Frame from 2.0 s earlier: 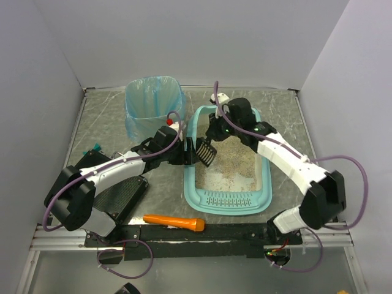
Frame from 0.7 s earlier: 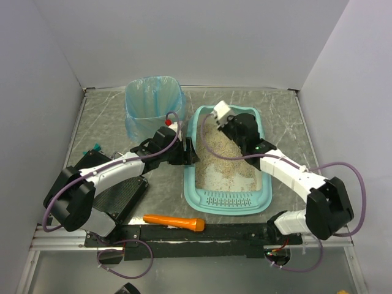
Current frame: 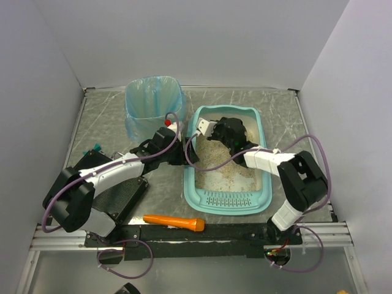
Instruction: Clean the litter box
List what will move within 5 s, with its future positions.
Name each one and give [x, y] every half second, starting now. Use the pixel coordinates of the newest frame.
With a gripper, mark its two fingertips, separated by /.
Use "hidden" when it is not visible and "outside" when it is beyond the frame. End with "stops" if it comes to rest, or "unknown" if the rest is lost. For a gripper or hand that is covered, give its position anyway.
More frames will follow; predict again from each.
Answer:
black slotted litter scoop: hidden hidden hidden hidden hidden [230, 143] [233, 139] [230, 140] [217, 136] [214, 136] [214, 137]
robot's right gripper: [215, 123]/[216, 121] [210, 131]/[211, 128] [214, 132]/[215, 130] [208, 127]/[210, 125] [204, 130]/[206, 127] [232, 122]/[235, 122] [242, 122]/[245, 123] [243, 124]/[245, 125] [224, 124]/[226, 125] [224, 128]/[225, 130] [224, 130]/[225, 131]

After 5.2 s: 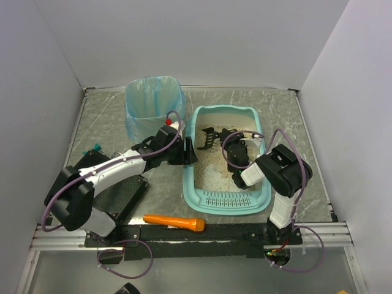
black slotted litter scoop: [214, 137] [213, 135] [211, 135] [210, 136] [209, 137] [210, 136] [217, 125] [228, 125] [231, 135] [234, 136] [239, 136]
robot's left gripper: [184, 160]/[197, 160] [183, 158]/[195, 158] [182, 158]/[194, 158] [183, 156]/[194, 156] [188, 150]/[189, 150] [187, 150]/[188, 150] [187, 150]/[188, 150] [187, 150]/[188, 150] [187, 150]/[188, 150] [187, 150]/[188, 150] [184, 151]/[192, 150]
robot's right gripper: [224, 129]/[225, 131] [221, 126]/[223, 127] [220, 124]/[221, 125] [221, 125]/[222, 126] [224, 126]/[225, 127] [228, 124]/[229, 125] [238, 116]/[238, 118] [253, 118]/[253, 119] [255, 129]/[254, 131] [258, 129]/[259, 131] [263, 127]/[263, 128]

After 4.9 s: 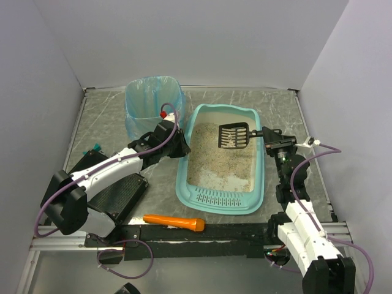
black slotted litter scoop: [239, 135] [237, 136] [232, 128] [205, 100] [177, 79] [168, 80] [207, 91] [224, 137] [216, 161] [217, 166] [219, 168]
robot's left gripper: [186, 150]/[189, 150] [178, 146]/[197, 144] [166, 152]/[185, 149] [155, 159]/[174, 155] [150, 163]/[168, 158] [148, 164]/[166, 158] [148, 163]/[166, 157] [150, 166]/[168, 160] [151, 167]/[168, 161] [150, 166]/[168, 160] [145, 165]/[163, 158]
robot's right gripper: [264, 127]/[264, 128] [261, 127]/[261, 128] [257, 123]/[257, 125] [232, 83]/[233, 86] [181, 65]/[183, 66] [155, 70]/[158, 69] [222, 63]/[225, 63] [240, 132]/[242, 133] [228, 143]/[232, 146] [233, 142]/[251, 152] [248, 141]/[269, 150]

